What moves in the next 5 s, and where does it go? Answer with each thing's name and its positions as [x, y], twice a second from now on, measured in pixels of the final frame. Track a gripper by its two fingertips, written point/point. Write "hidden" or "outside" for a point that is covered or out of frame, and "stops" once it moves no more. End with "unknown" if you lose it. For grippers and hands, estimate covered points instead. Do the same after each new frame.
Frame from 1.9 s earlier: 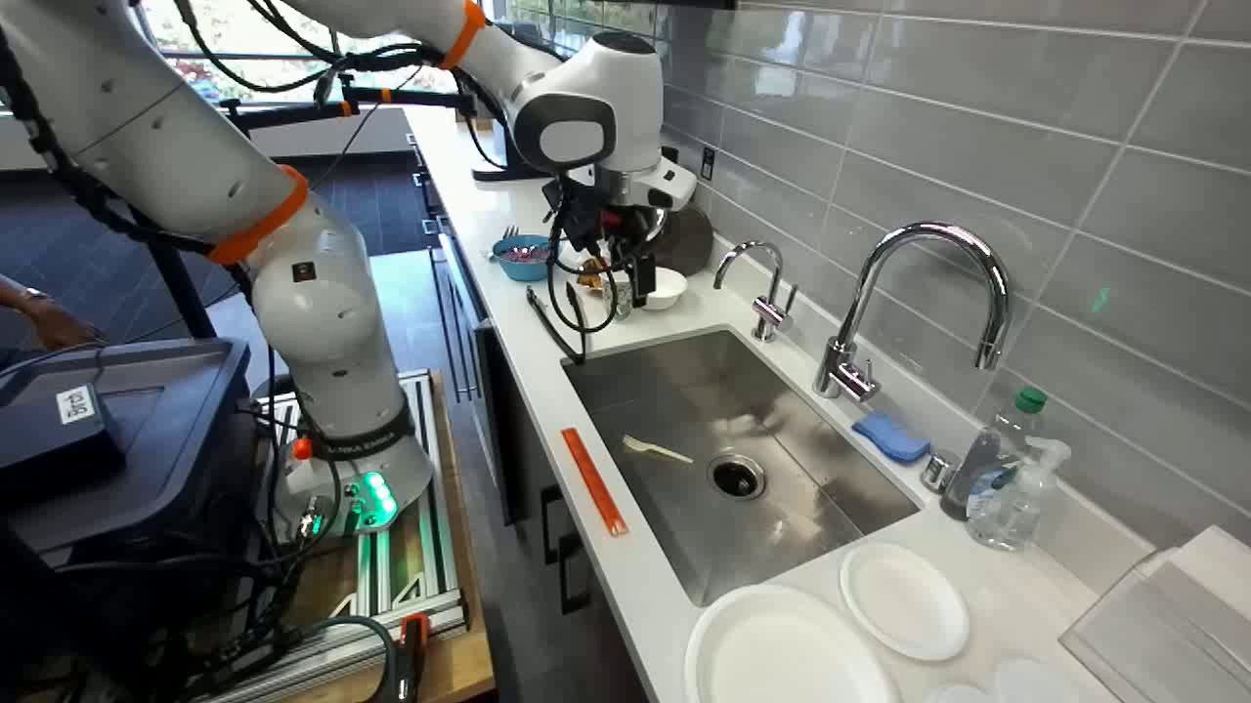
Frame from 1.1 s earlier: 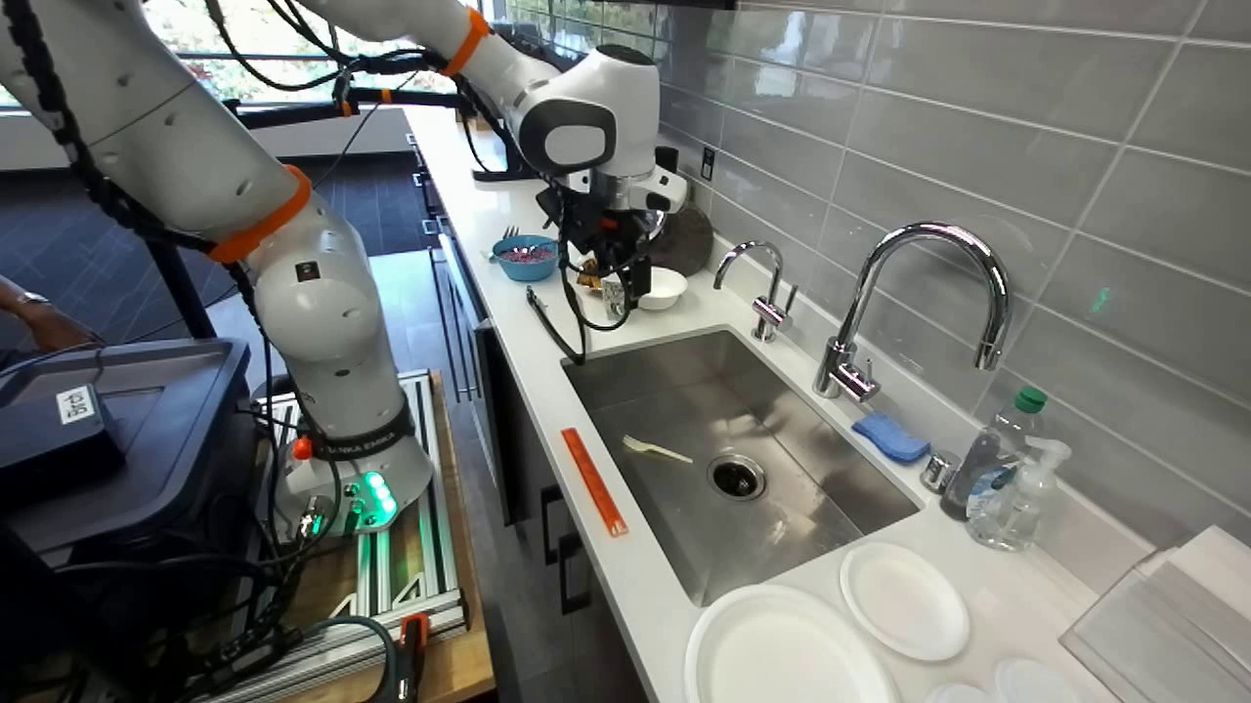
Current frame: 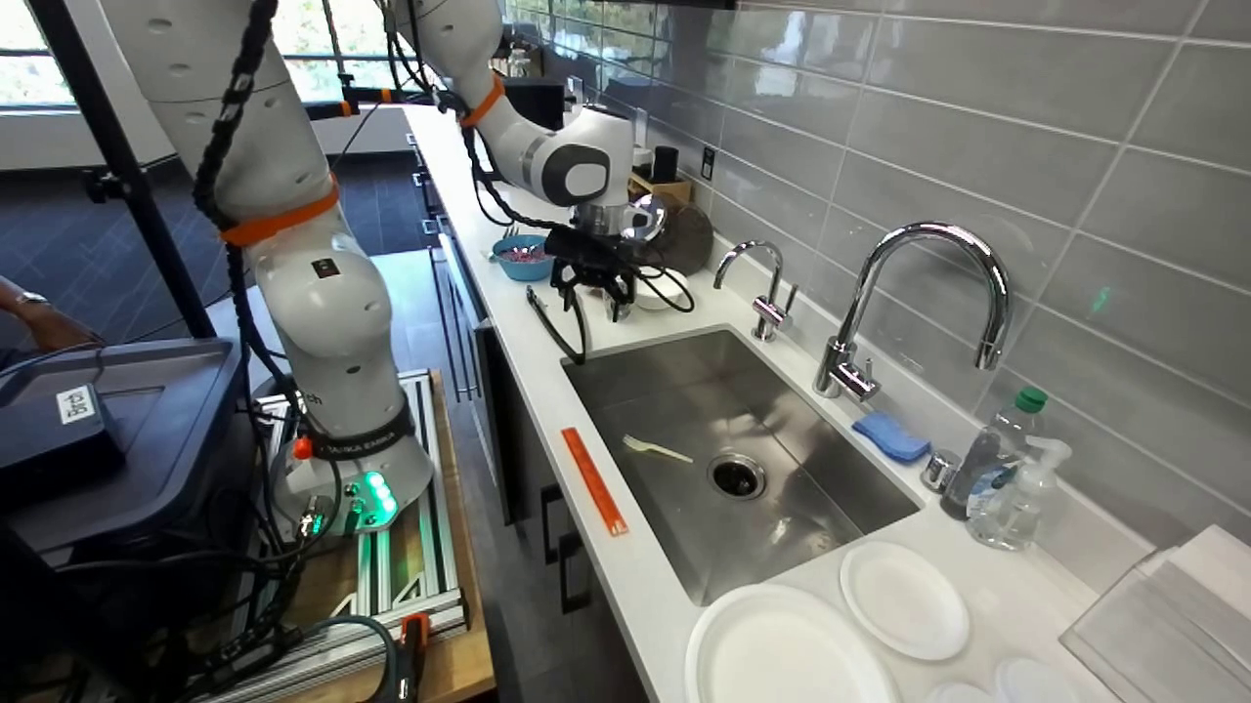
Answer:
gripper: [614, 320]/[569, 311] [613, 319]/[568, 312] [609, 320]/[564, 318] [597, 319]/[552, 319] [591, 326]/[550, 328] stops

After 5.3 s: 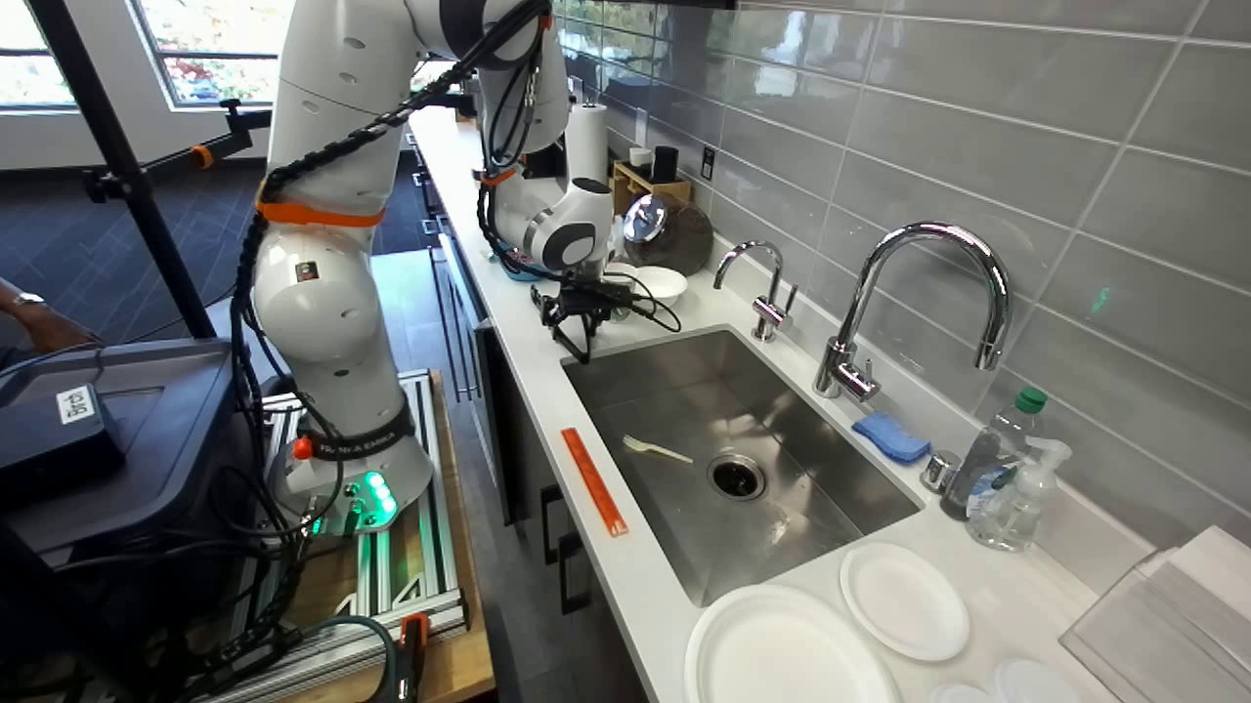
black tongs: [569, 326] [574, 326] [578, 327] [575, 329] [573, 327] [569, 317] [565, 305] [563, 293] [564, 265] [565, 250] [562, 248]
gripper: [590, 333]/[556, 337] [588, 333]/[566, 336] [588, 335]/[571, 337] [587, 337]/[566, 340] [582, 335]/[563, 337] [581, 324]/[559, 327] [577, 316]/[559, 319] [576, 299]/[558, 303] [578, 265]/[561, 270] stops

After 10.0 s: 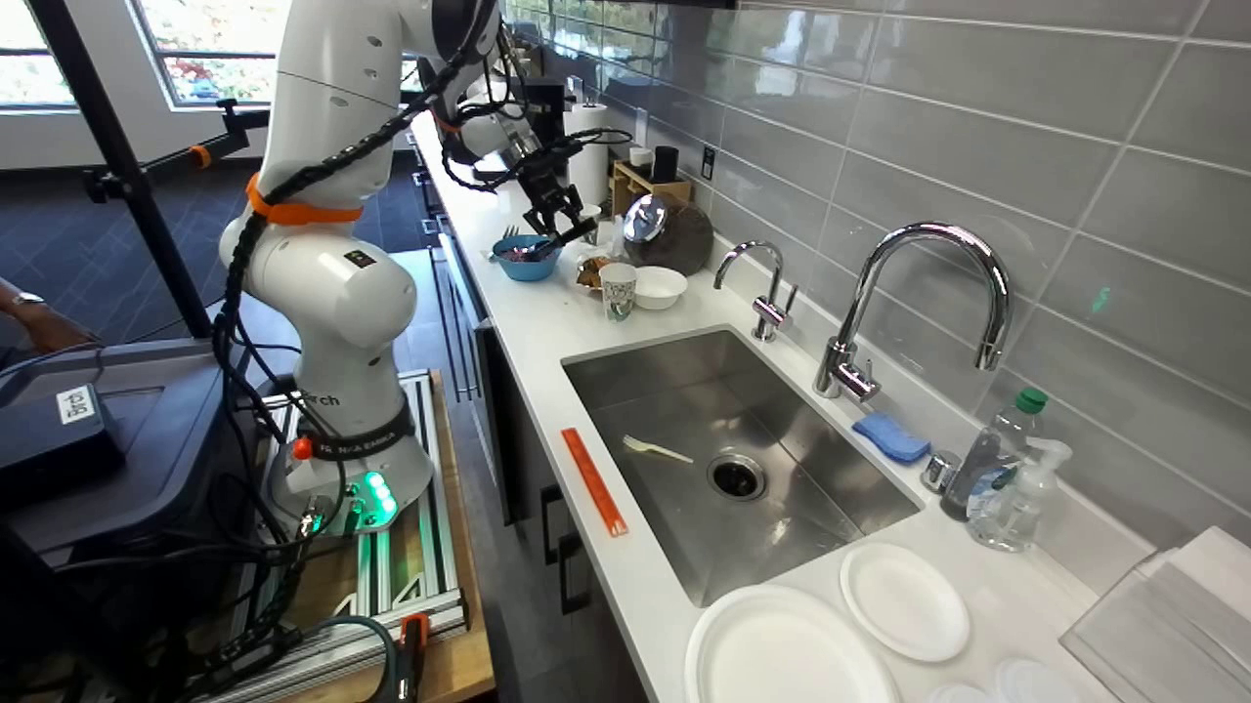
black tongs: [555, 240] [557, 240] [556, 240] [555, 240] [563, 240] [572, 240] [581, 240] [567, 240] [563, 240] stops
gripper: [583, 232]/[566, 244] [581, 235]/[569, 243] [581, 230]/[564, 241] [580, 232]/[563, 243] [590, 232]/[573, 242] [612, 237]/[593, 246] [606, 238]/[593, 244] [591, 234]/[579, 240] [590, 234]/[578, 240] [586, 222]/[574, 229] [582, 223]/[571, 229]

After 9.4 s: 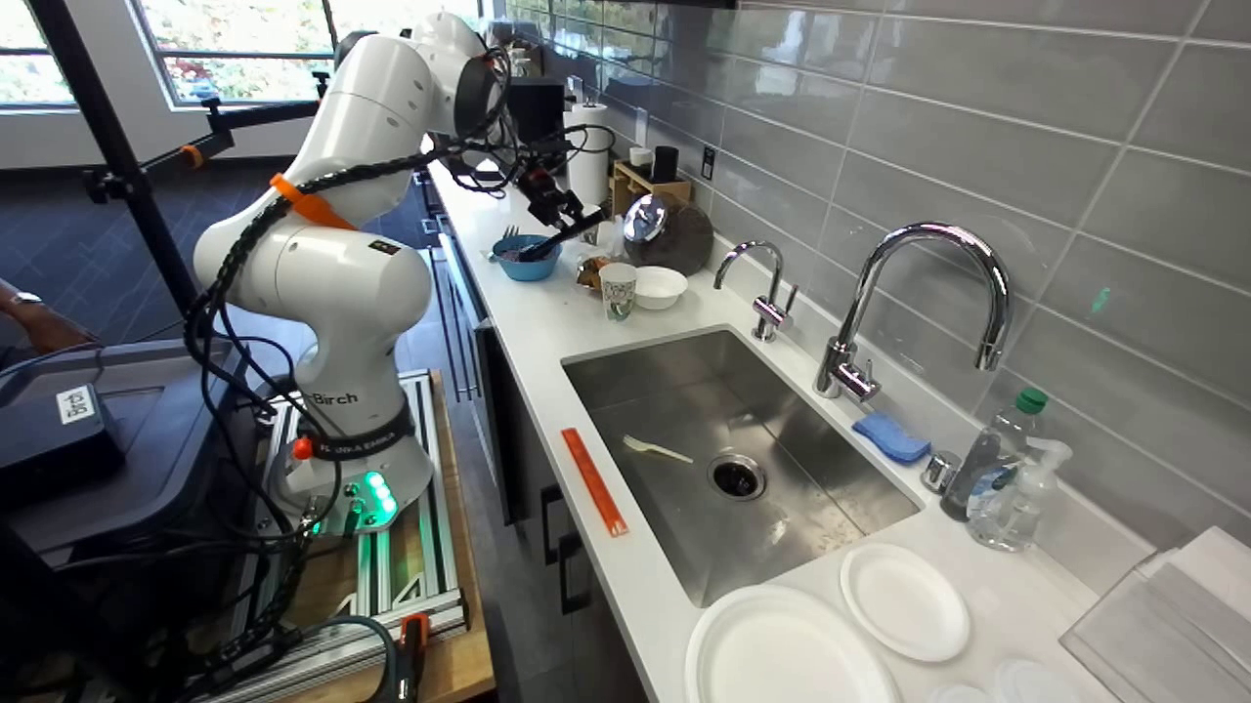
black tongs: [561, 238] [563, 238] [565, 238] [565, 236] [568, 231] [580, 225] [598, 217] [608, 212] [605, 209] [596, 210] [593, 212]
gripper: [588, 225]/[573, 232] [588, 227]/[574, 233] [587, 229]/[577, 233] [588, 228]/[579, 231] [591, 221]/[582, 225] [601, 216]/[592, 220] [616, 211]/[605, 216] [632, 202]/[620, 209] [630, 197]/[616, 206] [607, 206]/[590, 215] [605, 210]/[588, 220]

